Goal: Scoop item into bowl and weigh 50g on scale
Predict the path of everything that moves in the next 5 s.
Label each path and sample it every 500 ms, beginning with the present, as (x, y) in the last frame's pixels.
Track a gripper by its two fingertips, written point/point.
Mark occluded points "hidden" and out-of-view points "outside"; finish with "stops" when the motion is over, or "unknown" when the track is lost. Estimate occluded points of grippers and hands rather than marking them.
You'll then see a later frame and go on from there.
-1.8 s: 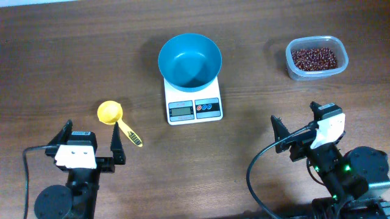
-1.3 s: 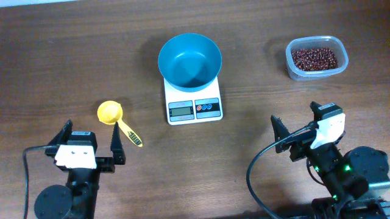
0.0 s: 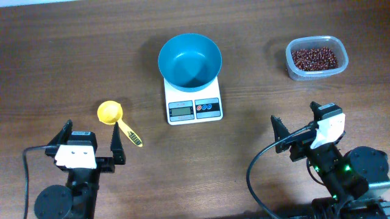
robot's left gripper: (73, 121)/(117, 123) (73, 121)/(117, 123) (72, 120)/(116, 122) (66, 105)/(117, 113) (45, 90)/(102, 99) (115, 109)/(153, 142) (71, 106)/(116, 98) (77, 122)/(116, 103) (63, 141)/(97, 111) (81, 137)/(103, 112) (107, 127)/(112, 121)

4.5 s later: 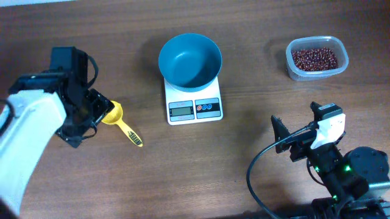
yellow measuring scoop: (118, 121) (116, 126) (106, 129) (102, 133) (102, 160) (116, 170) (112, 150) (119, 136) (150, 122) (153, 136) (130, 132)
robot's left gripper: (81, 137)/(103, 112) (107, 127)/(112, 121) (103, 122)/(103, 122) (104, 134)/(104, 134) (94, 157)/(94, 157) (117, 171)/(117, 171) (116, 163)/(116, 163) (116, 145)/(116, 145) (156, 128)/(156, 128) (151, 145)/(151, 145) (124, 143)/(124, 143)
robot's right gripper: (274, 117)/(310, 105) (274, 117)/(310, 104) (274, 117)/(310, 104) (274, 117)/(310, 105) (274, 117)/(310, 105) (274, 117)/(311, 104) (258, 128)/(286, 113) (250, 145)/(250, 151) (245, 146)/(246, 151) (213, 144)/(224, 144) (158, 149)/(170, 148)

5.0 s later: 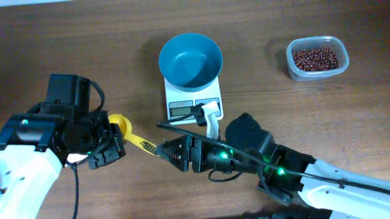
yellow measuring scoop: (130, 132) (136, 127) (146, 126) (153, 127) (154, 129) (155, 130) (156, 130) (157, 132) (164, 142) (207, 158) (312, 128)
robot's left gripper: (124, 143)/(124, 143) (134, 137)/(134, 137) (148, 138)/(148, 138) (150, 136)/(150, 136) (151, 138)/(151, 138) (151, 139)/(151, 139) (153, 140)/(153, 140) (153, 142)/(153, 139) (149, 163)/(154, 123) (145, 158)/(164, 123) (172, 137)/(202, 121)
robot's right gripper: (158, 149)/(170, 148) (157, 137)/(168, 138) (156, 134)/(166, 135) (156, 136)/(162, 136) (158, 137)/(162, 138) (158, 139)/(160, 140) (157, 140)/(161, 140) (159, 140)/(160, 140) (163, 148)/(163, 148) (210, 177)/(210, 177) (301, 156)/(301, 156)

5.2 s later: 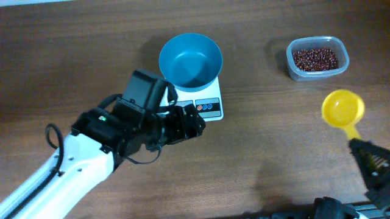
yellow measuring scoop: (347, 119) (353, 104) (351, 96) (353, 94) (344, 88) (317, 69) (308, 49) (284, 63) (262, 89) (263, 99) (272, 108)
robot's left gripper: (175, 135)/(204, 124) (188, 127)/(188, 127) (193, 112)/(193, 112) (201, 104)/(201, 104) (203, 104)/(203, 104) (170, 112)/(170, 112) (90, 93)/(123, 90) (110, 91)/(154, 97) (122, 119)/(163, 127) (123, 119)/(164, 127) (125, 115)/(163, 133)
robot's right gripper: (352, 141)/(352, 141) (354, 120)/(354, 120) (356, 119)/(356, 119) (357, 118)/(357, 118) (357, 118)/(357, 118) (350, 110)/(350, 110) (302, 60)/(302, 60) (281, 68)/(281, 68) (264, 103)/(264, 103) (265, 109)/(265, 109) (280, 121)/(280, 121)

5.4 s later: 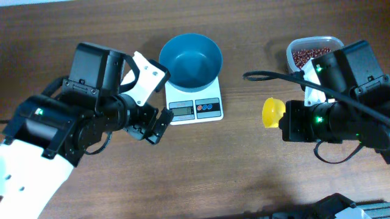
yellow measuring scoop: (280, 116) (290, 96) (300, 76) (313, 60) (332, 55) (327, 51) (328, 53) (327, 58) (323, 59) stops
robot's right gripper: (282, 124)/(282, 124) (282, 124)/(282, 124) (300, 113)/(301, 113) (326, 53)/(326, 53) (336, 46)/(336, 46) (328, 50)/(328, 50) (329, 56)/(330, 56) (326, 64)/(326, 64) (325, 65)/(326, 65) (317, 69)/(317, 69) (318, 69)/(318, 69)

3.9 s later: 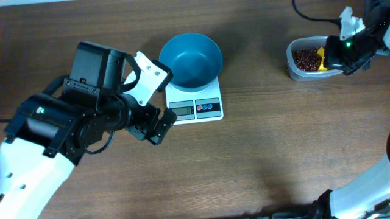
yellow measuring scoop: (323, 59) (322, 60) (321, 61) (320, 61) (321, 60) (322, 59) (328, 58) (333, 57) (340, 55) (335, 50) (310, 44)
robot's right gripper: (325, 65)/(325, 65) (319, 69)/(319, 69) (320, 69)/(320, 69) (318, 70)/(318, 70) (321, 64)/(321, 64) (321, 68)/(321, 68) (335, 66)/(335, 66) (336, 63)/(336, 63) (345, 65)/(345, 65) (344, 63)/(344, 63) (318, 52)/(318, 52)

